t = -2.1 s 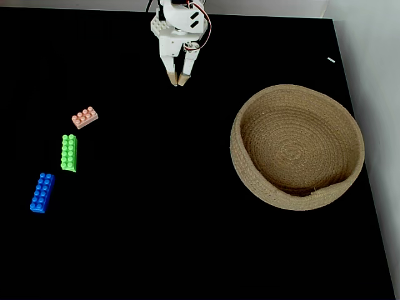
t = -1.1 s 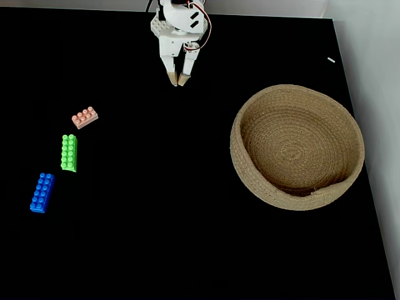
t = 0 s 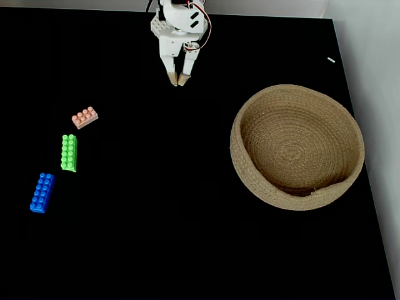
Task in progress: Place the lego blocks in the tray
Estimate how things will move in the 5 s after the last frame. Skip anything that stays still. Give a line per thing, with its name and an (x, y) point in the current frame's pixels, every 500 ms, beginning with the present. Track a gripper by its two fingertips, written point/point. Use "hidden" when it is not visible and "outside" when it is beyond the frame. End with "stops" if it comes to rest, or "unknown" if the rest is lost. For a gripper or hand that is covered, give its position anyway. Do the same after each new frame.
white robot gripper: (176, 85)/(181, 85) (176, 85)/(181, 85) (176, 85)/(181, 85) (177, 85)/(182, 85) (158, 87)/(172, 92) (126, 89)/(154, 103) (91, 96)/(117, 117) (85, 102)/(109, 123) (83, 106)/(105, 126) (81, 110)/(100, 128) (87, 112)/(103, 128)

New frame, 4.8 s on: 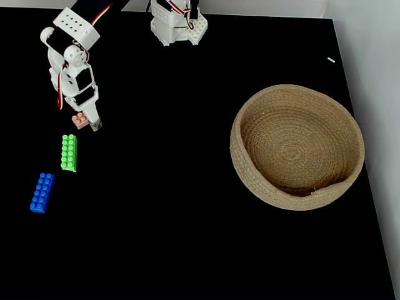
pink lego block: (84, 118) (100, 117) (160, 116) (257, 132) (294, 159) (299, 171) stops
green lego block: (69, 153) (69, 153) (69, 153) (69, 153) (69, 153) (69, 153) (69, 153) (69, 153) (69, 153) (69, 155) (145, 156)
white robot gripper: (80, 112)/(97, 130) (96, 112)/(112, 125) (154, 115)/(172, 121) (249, 118)/(283, 110) (198, 111)/(242, 109) (102, 118)/(148, 122) (52, 132)/(96, 137) (53, 141)/(93, 145) (59, 144)/(94, 148) (63, 147)/(86, 152) (136, 151)/(157, 154)

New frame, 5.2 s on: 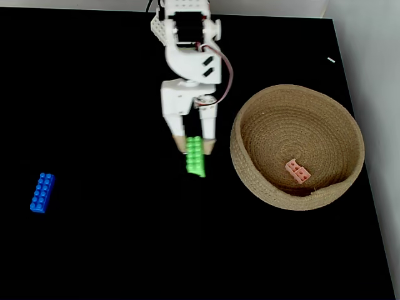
green lego block: (195, 156) (275, 136) (269, 148) stops
blue lego block: (42, 193) (42, 193) (42, 193) (42, 193) (42, 193) (42, 193) (42, 193) (36, 191) (95, 170) (201, 137) (288, 112)
white robot gripper: (184, 152)/(207, 154) (262, 124)/(292, 118) (154, 132)/(204, 127) (44, 147)/(96, 157) (27, 165)/(77, 176) (19, 176)/(63, 189) (19, 182)/(55, 197) (23, 185)/(45, 197) (87, 168)/(103, 173) (192, 139)/(208, 136) (262, 113)/(277, 106)

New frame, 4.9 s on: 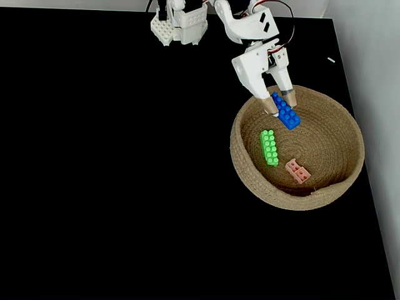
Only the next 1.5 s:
blue lego block: (285, 111) (301, 115) (307, 117) (307, 117)
white robot gripper: (276, 115)/(292, 106) (206, 106)/(215, 103) (172, 94)/(177, 93) (169, 86)/(175, 86)

